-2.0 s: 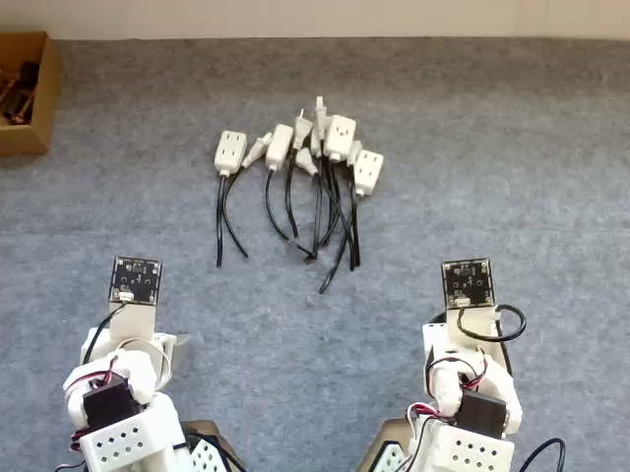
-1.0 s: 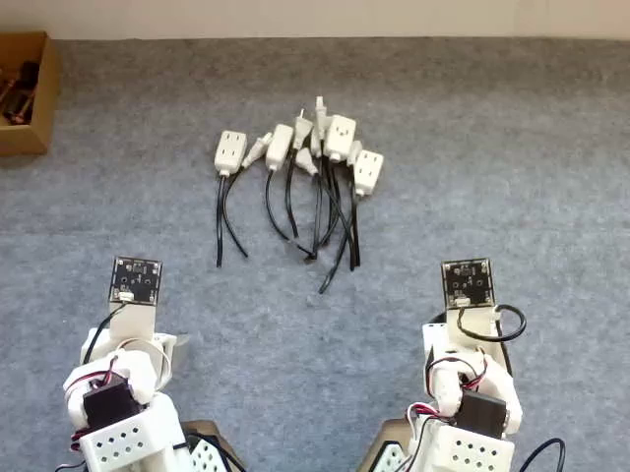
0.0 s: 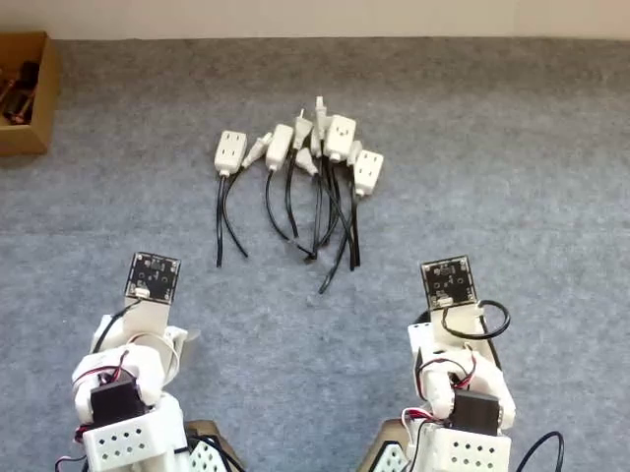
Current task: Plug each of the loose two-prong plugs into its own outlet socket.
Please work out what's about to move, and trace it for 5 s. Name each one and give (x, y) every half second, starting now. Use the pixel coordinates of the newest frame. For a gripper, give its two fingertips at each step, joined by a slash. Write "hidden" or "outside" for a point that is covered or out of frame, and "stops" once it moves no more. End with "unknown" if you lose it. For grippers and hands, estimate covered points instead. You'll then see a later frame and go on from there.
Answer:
white outlet socket with black cord: (227, 172) (227, 172) (227, 172) (227, 172) (227, 172) (223, 170) (256, 209) (298, 294) (282, 358) stops
left gripper: (153, 326)/(199, 332) (122, 280)/(187, 277) (132, 228)/(199, 239) (182, 176)/(228, 189) (204, 163)/(241, 174) (211, 160)/(235, 171) (250, 194)/(264, 211) (297, 278)/(303, 304) (288, 339)/(288, 372) (256, 262)/(280, 290) (231, 185)/(265, 197)

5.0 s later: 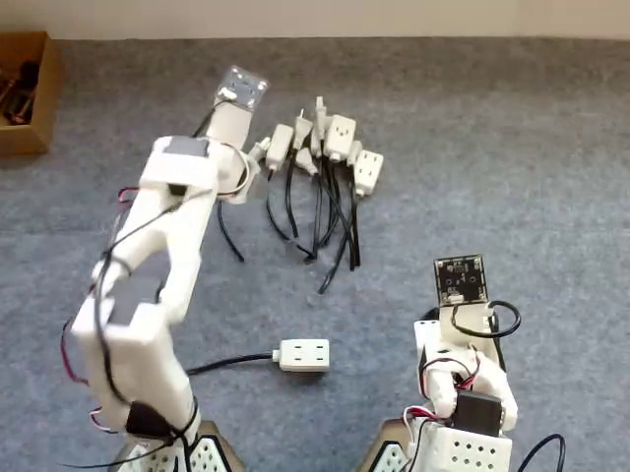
white two-prong plug with black cord: (236, 180) (236, 180) (234, 177) (232, 175) (230, 173) (229, 172) (236, 175) (228, 173) (219, 171) (221, 176) (264, 212)
white outlet socket with black cord: (276, 167) (270, 165) (256, 163) (253, 162) (249, 159) (247, 157) (256, 162) (256, 163) (257, 164) (257, 164) hidden
left gripper: (231, 185)/(265, 197) (236, 166)/(267, 177) (226, 169)/(241, 180) (217, 158)/(242, 170) (203, 154)/(225, 162) (196, 152)/(216, 158) (214, 162)/(235, 172) (212, 160)/(230, 169) (210, 158)/(224, 165) (220, 162)/(230, 168) (276, 188)/(285, 195)
right gripper: (435, 321)/(453, 319) (435, 321)/(453, 319) (435, 321)/(453, 319) (435, 321)/(453, 319) (435, 321)/(453, 319) (435, 321)/(453, 319) (435, 321)/(453, 319) (435, 320)/(452, 318) (434, 320)/(452, 318) (438, 322)/(455, 320) (454, 331)/(472, 331)

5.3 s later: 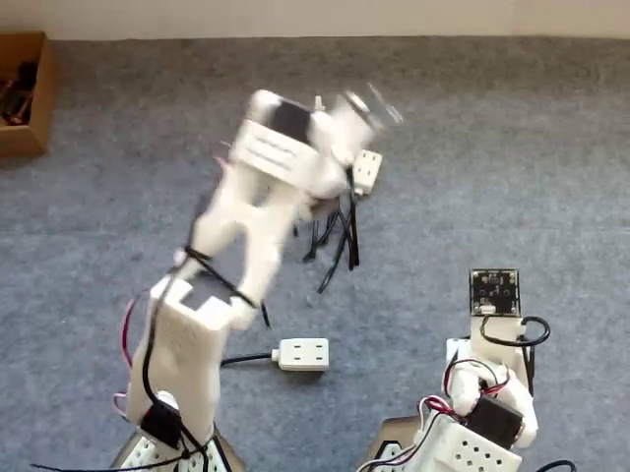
white two-prong plug with black cord: (290, 234) (348, 304) (354, 312) (354, 313) (354, 314) (354, 314) (354, 314) (354, 314) (353, 310) stops
left gripper: (309, 204)/(318, 211) (370, 282)/(375, 293) (374, 291)/(379, 309) (279, 236)/(298, 249) (184, 181)/(217, 190) (105, 224)/(142, 227) (120, 263)/(156, 270) stops
right gripper: (465, 337)/(482, 338) (467, 338)/(484, 340) (475, 344)/(493, 347) (461, 340)/(479, 340) (446, 335)/(465, 333) (421, 310)/(443, 302) (376, 321)/(392, 301) (375, 313)/(376, 289) (377, 307)/(377, 291) (377, 305)/(377, 293) (375, 308)/(375, 296)

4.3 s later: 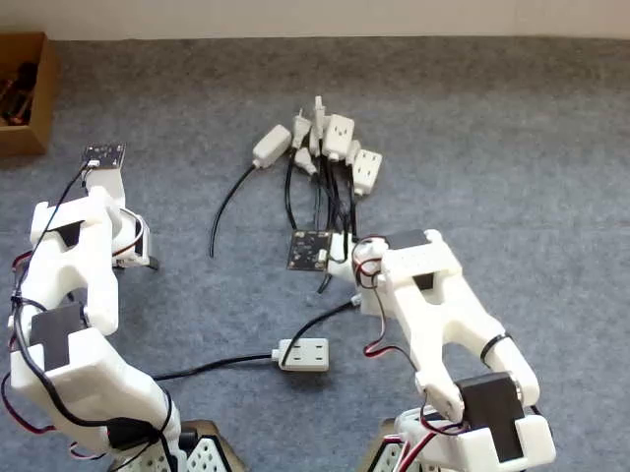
white outlet socket with black cord: (282, 358) (282, 358) (282, 358) (284, 360) (288, 367) stops
white two-prong plug with black cord: (351, 308) (350, 308) (349, 309) (349, 324) (358, 339) (360, 340) (360, 336) (360, 336) (366, 242) (370, 193) (327, 200)
left gripper: (120, 261)/(157, 268) (120, 261)/(157, 268) (120, 261)/(157, 268) (120, 261)/(157, 268) (120, 261)/(157, 268) (120, 261)/(157, 268) (120, 261)/(157, 268) (120, 261)/(157, 268) (110, 216)/(153, 218) (103, 138)/(180, 147) (145, 223)/(212, 238)
right gripper: (378, 304)/(378, 292) (376, 307)/(376, 295) (374, 310)/(374, 298) (379, 329)/(381, 317) (390, 350)/(394, 338) (392, 351)/(397, 339) (392, 347)/(397, 335) (391, 344)/(396, 332) (391, 272)/(403, 265) (395, 242)/(408, 239) (347, 248)/(361, 245)

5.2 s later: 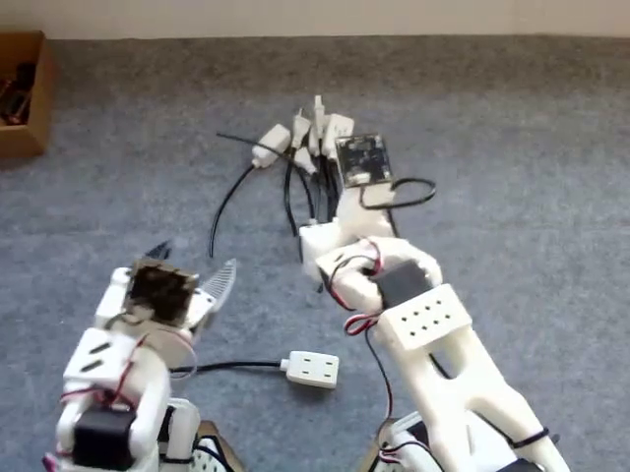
white two-prong plug with black cord: (306, 206) (258, 223) (255, 230) (263, 250) (286, 254) (310, 272) (312, 297) (306, 315) (327, 305) (324, 310) (304, 322)
left gripper: (171, 241)/(234, 261) (212, 251)/(269, 291) (217, 253)/(276, 302) (211, 249)/(272, 290) (207, 242)/(273, 279) (159, 241)/(229, 257) (113, 248)/(183, 246) (89, 258)/(159, 247) stops
right gripper: (325, 254)/(339, 250) (281, 272)/(294, 268) (275, 276)/(288, 271) (279, 274)/(293, 268) (301, 269)/(315, 264) (326, 295)/(339, 291) (328, 327)/(342, 323) (320, 348)/(334, 346) (339, 336)/(352, 334) (334, 343)/(348, 341) (318, 354)/(332, 351)

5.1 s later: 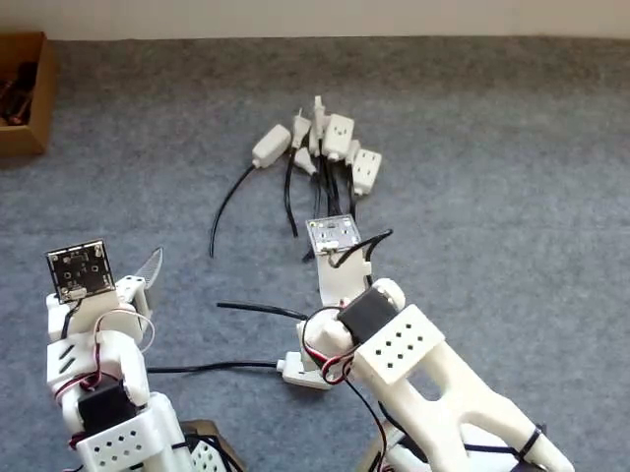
white outlet socket with black cord: (285, 370) (285, 371) (285, 373) (285, 374) (285, 374) (285, 374) (286, 383) (287, 383) (293, 363) (292, 350) (292, 350)
white two-prong plug with black cord: (300, 324) (304, 332) (307, 339) (308, 342) (308, 342) (306, 338) (290, 334) (292, 328) (298, 287) stops
left gripper: (92, 257)/(161, 248) (92, 256)/(162, 248) (93, 256)/(163, 248) (93, 256)/(162, 248) (93, 256)/(162, 248) (92, 256)/(161, 248) (96, 258)/(164, 252) (94, 258)/(162, 252) (99, 256)/(169, 251) (107, 258)/(180, 260) (120, 268)/(216, 299)
right gripper: (315, 356)/(329, 353) (316, 360)/(330, 356) (317, 363)/(330, 359) (317, 365)/(331, 360) (317, 365)/(331, 360) (316, 364)/(330, 359) (312, 366)/(326, 359) (314, 362)/(328, 355) (316, 329)/(330, 324) (340, 323)/(381, 317) (433, 317)/(512, 320)

